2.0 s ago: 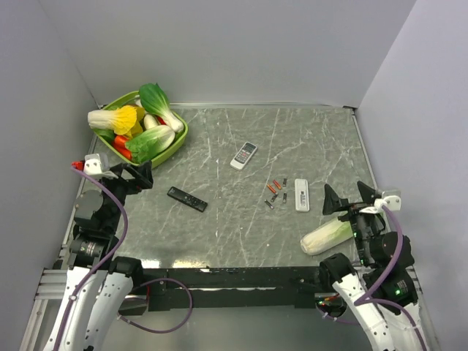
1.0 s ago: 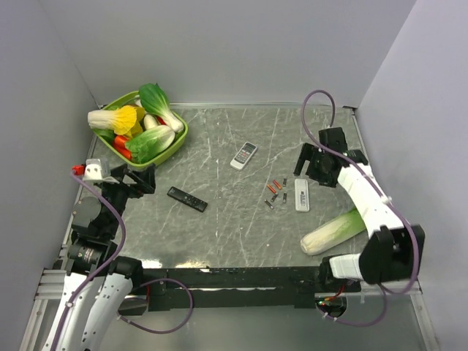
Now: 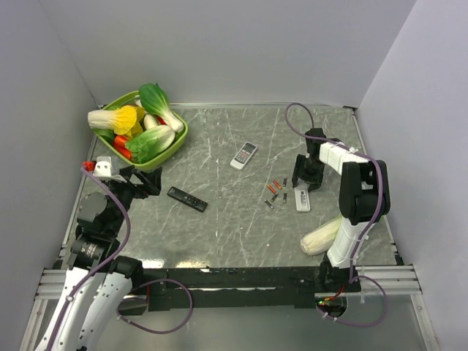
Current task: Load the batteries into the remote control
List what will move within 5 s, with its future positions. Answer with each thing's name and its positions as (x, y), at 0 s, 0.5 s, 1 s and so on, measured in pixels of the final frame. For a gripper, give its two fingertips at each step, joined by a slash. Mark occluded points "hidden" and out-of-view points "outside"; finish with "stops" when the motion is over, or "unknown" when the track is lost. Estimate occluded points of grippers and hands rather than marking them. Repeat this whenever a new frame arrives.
white remote control: (302, 195) (302, 195) (301, 197) (292, 189) (274, 187) (265, 190) (264, 190) (248, 183) (229, 174) (223, 192) (223, 196)
white battery cover: (302, 191) (302, 191) (301, 192) (294, 186) (278, 184) (270, 187) (268, 187) (252, 181) (234, 173) (229, 193) (227, 197)
robot's left gripper: (134, 166)/(160, 166) (148, 168)/(173, 171) (151, 169)/(175, 172) (173, 171)/(194, 175) (227, 191)/(247, 200) (246, 194)/(265, 202) (263, 198)/(268, 200) (246, 191)/(251, 192) (222, 184)/(226, 186) (215, 201)/(219, 204) (215, 204)/(219, 207)
robot's right gripper: (295, 187)/(308, 191) (294, 188)/(310, 192) (295, 191)/(308, 193) (290, 178)/(302, 184) (272, 176)/(280, 185) (268, 179)/(273, 190) (267, 179)/(273, 192) (266, 185)/(283, 184) (250, 210)/(262, 186) (233, 211)/(241, 182) (220, 211)/(225, 183)

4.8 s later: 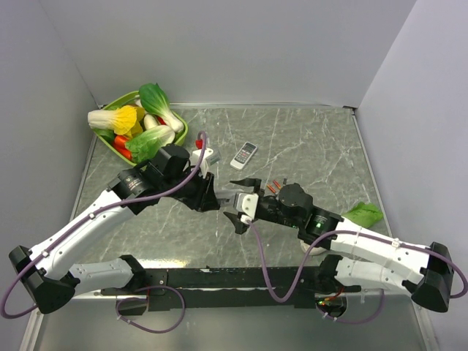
white remote control: (222, 196) (223, 196) (223, 197) (223, 191) (230, 183) (244, 174) (242, 177) (240, 179) (240, 182) (227, 190) (223, 196)
white battery cover: (227, 197) hidden hidden hidden hidden (248, 167) (245, 171) (243, 174) (243, 177) (230, 187) (226, 194)
robot's left gripper: (215, 203)/(219, 206) (216, 204)/(220, 207) (216, 205)/(220, 208) (207, 192)/(224, 202) (178, 174)/(200, 183) (214, 188)/(231, 199) (229, 187)/(244, 195) (238, 185)/(249, 190) (245, 190)/(248, 192) (227, 201)/(231, 203) (225, 208)/(228, 210)
robot's right gripper: (223, 211)/(229, 182) (217, 212)/(221, 186) (216, 211)/(218, 191) (216, 204)/(220, 187) (223, 184)/(234, 172) (235, 170)/(248, 164) (234, 173)/(246, 168) (231, 176)/(243, 170) (231, 178)/(243, 172) (241, 195)/(260, 171) (234, 213)/(243, 185)

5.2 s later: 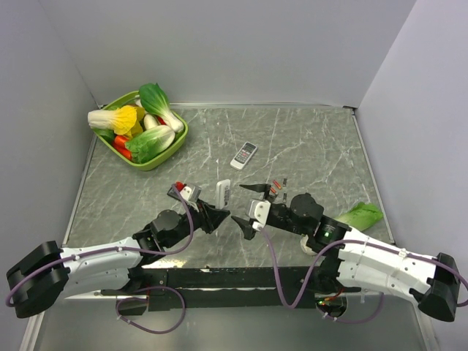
white battery cover: (226, 195) (226, 195) (227, 197) (227, 196) (225, 196) (223, 196) (224, 197) (224, 198) (225, 199) (231, 209) (235, 211)
robot's left gripper: (225, 208)/(229, 211) (226, 208)/(229, 210) (227, 210)/(230, 212) (228, 211)/(230, 213) (226, 210)/(229, 212) (222, 209)/(225, 211) (213, 203)/(217, 205) (217, 210)/(221, 211) stops
robot's right gripper: (231, 215)/(239, 186) (226, 211)/(231, 188) (224, 209)/(228, 188) (223, 209)/(227, 188) (222, 204)/(224, 188) (221, 194)/(222, 191) (220, 199)/(220, 198) (224, 191)/(225, 189) (227, 194)/(227, 193) (236, 203)/(237, 203) (238, 204)/(238, 204)

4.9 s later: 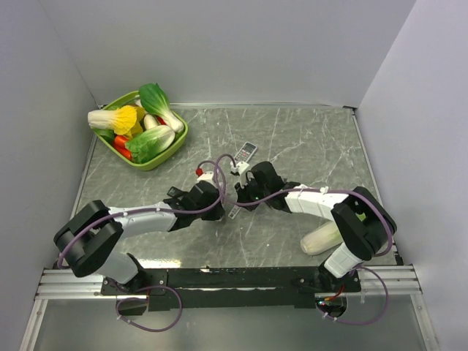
white remote control: (219, 200) (207, 196) (197, 191) (204, 196) (211, 197) stops
robot's left gripper: (219, 211)/(223, 211) (211, 207)/(215, 207) (203, 202)/(206, 204) (208, 204)/(211, 207) (214, 207)/(216, 210) (215, 205)/(218, 208) stops
robot's right gripper: (238, 203)/(238, 203) (238, 198)/(247, 190) (247, 184)/(267, 173) (253, 183)/(274, 175) (261, 191)/(270, 188) (273, 189)/(281, 190) (275, 190)/(281, 192) (282, 173)/(287, 175) (284, 178)/(289, 179) (286, 178)/(287, 179) (289, 177)/(289, 177)

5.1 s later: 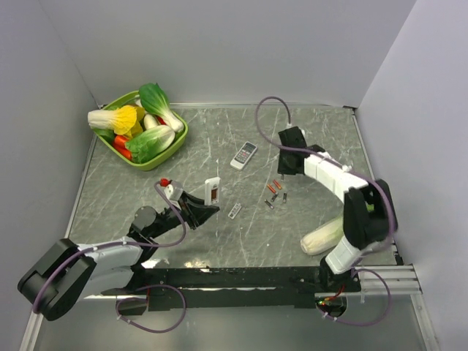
white remote control: (212, 194) (208, 188) (213, 187) (211, 187) stops
black battery: (282, 176) (256, 168) (229, 179) (215, 186) (212, 186) stops
robot's right gripper: (284, 172)/(284, 172) (256, 159)/(256, 159) (228, 171)/(228, 171) (215, 182)/(215, 182) (213, 179)/(213, 179) (208, 180)/(208, 180) (208, 180)/(210, 179) (208, 180)/(212, 178) (209, 182)/(217, 177) (207, 184)/(220, 177) (206, 184)/(225, 173)

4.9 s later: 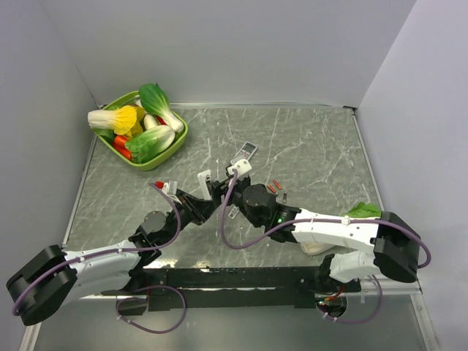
white remote control: (207, 188) (212, 189) (216, 190) (222, 191) (226, 193) (228, 195) (226, 195) (223, 196) (220, 195) (216, 193) (212, 190)
black battery: (209, 186) (214, 187) (219, 188) (224, 189) (228, 192) (230, 193) (228, 194) (225, 195) (222, 194) (218, 191) (214, 189)
robot's left gripper: (217, 200)/(220, 201) (216, 200)/(219, 201) (220, 202)/(222, 203) (229, 205)/(231, 207) (232, 207)/(234, 209) (233, 209)/(235, 211) (233, 210)/(235, 212) (229, 210)/(231, 212) (225, 209)/(227, 211) (219, 204)/(222, 206) (217, 201)/(219, 202)
robot's right gripper: (207, 184)/(226, 173) (207, 183)/(230, 166) (224, 190)/(240, 164) (227, 201)/(234, 176) (230, 195)/(232, 186) (231, 193)/(232, 187) (230, 192)/(230, 190) (228, 189)/(228, 189) (224, 189)/(224, 188) (217, 189)/(219, 182) (225, 193)/(231, 179)

